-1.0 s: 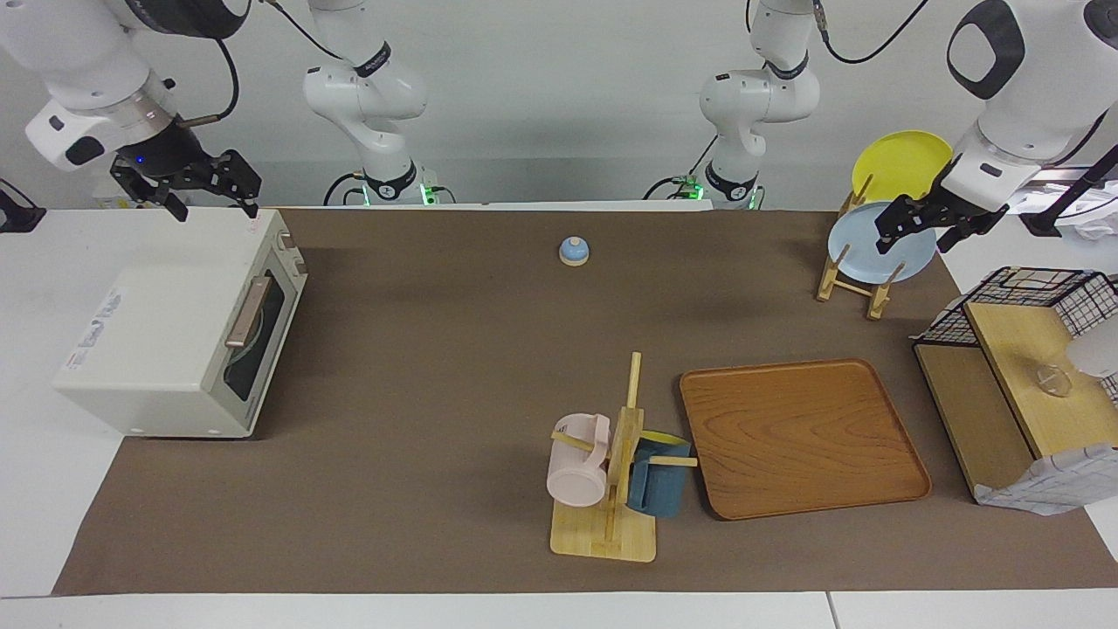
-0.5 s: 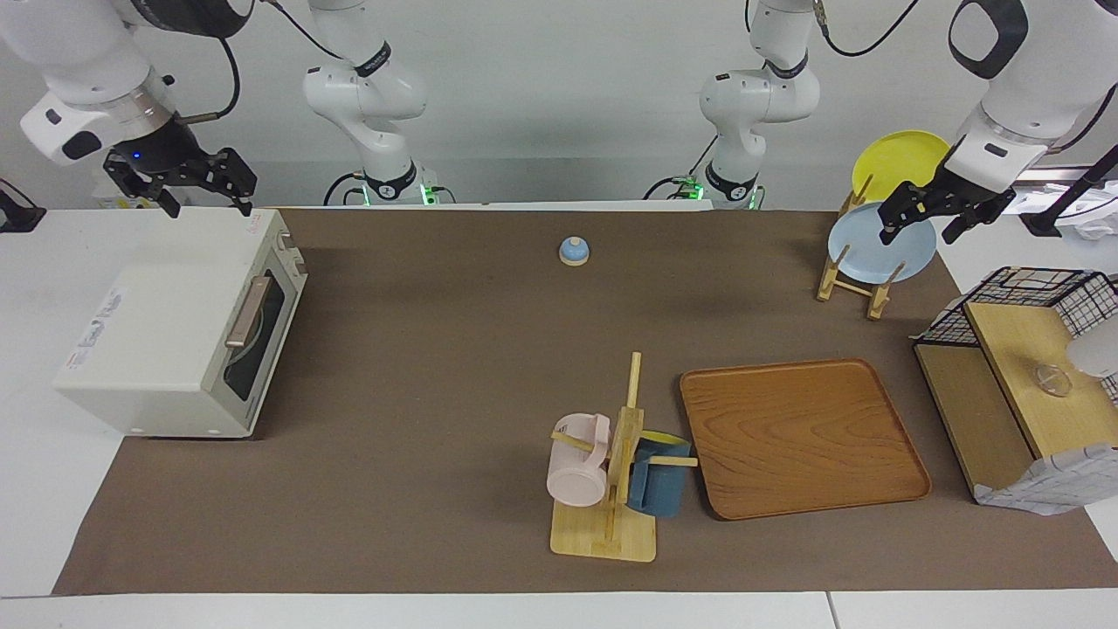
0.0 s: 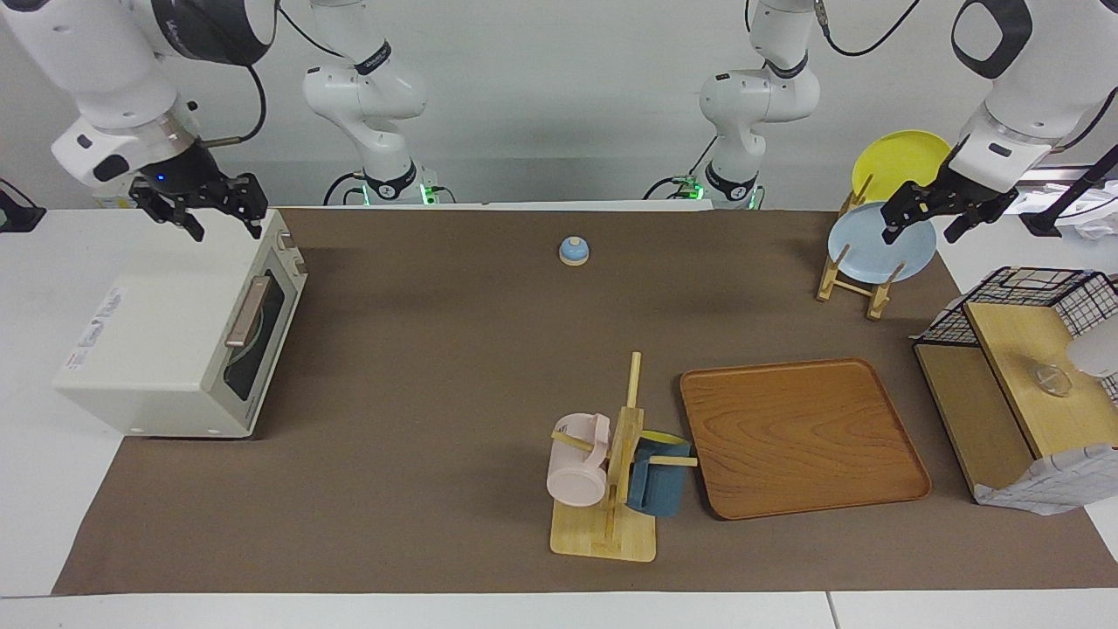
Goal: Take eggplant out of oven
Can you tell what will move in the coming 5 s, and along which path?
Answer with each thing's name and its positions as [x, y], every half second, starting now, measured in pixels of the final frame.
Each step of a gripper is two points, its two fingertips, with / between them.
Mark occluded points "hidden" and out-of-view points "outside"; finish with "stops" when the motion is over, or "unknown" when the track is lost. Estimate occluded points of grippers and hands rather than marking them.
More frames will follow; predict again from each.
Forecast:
toaster oven door: [260, 334] [260, 334] [260, 334] [289, 342] [315, 357] stops
pale green plate: hidden hidden hidden [238, 332] [254, 332] [264, 334] [264, 334] [269, 335] [324, 346] [515, 342] [567, 349]
dark eggplant: hidden hidden hidden hidden [238, 334] [246, 336] [246, 338] [253, 340] [317, 347] [504, 342] [573, 345]
robot's right gripper: [200, 235]/[257, 233] [243, 285]/[246, 284] [249, 305]/[249, 305] [312, 329]/[312, 329] [362, 376]/[362, 376] [407, 370]/[425, 369] [298, 330]/[331, 333] [294, 341]/[315, 342] [379, 335]/[380, 335] [580, 337]/[582, 338] [626, 356]/[642, 360]

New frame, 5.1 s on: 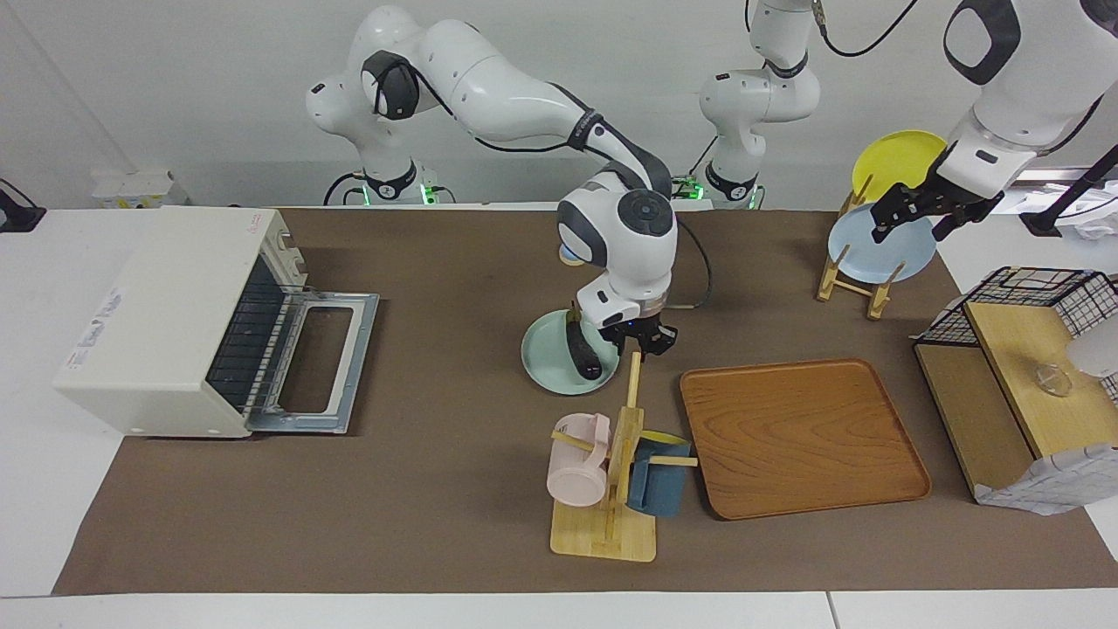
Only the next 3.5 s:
toaster oven door: [318, 362] [318, 362] [318, 361] [316, 359] [305, 352] [268, 335] stops
dark eggplant: [582, 346] [587, 346] [587, 347] [587, 349] [612, 357] [715, 389] [750, 413] [744, 416]
robot's left gripper: [879, 236]/[936, 233] [688, 306]/[736, 297] [571, 339]/[611, 327] [572, 360]/[601, 350] [583, 358]/[600, 352] [734, 401]/[751, 396] [731, 418]/[753, 414] [727, 411]/[766, 403]
robot's right gripper: [621, 354]/[641, 360] [471, 346]/[483, 348] [375, 365]/[375, 365] [368, 363]/[369, 363] [355, 352]/[355, 352] [261, 312]/[265, 312] [231, 229]/[283, 225] [202, 214]/[267, 211]

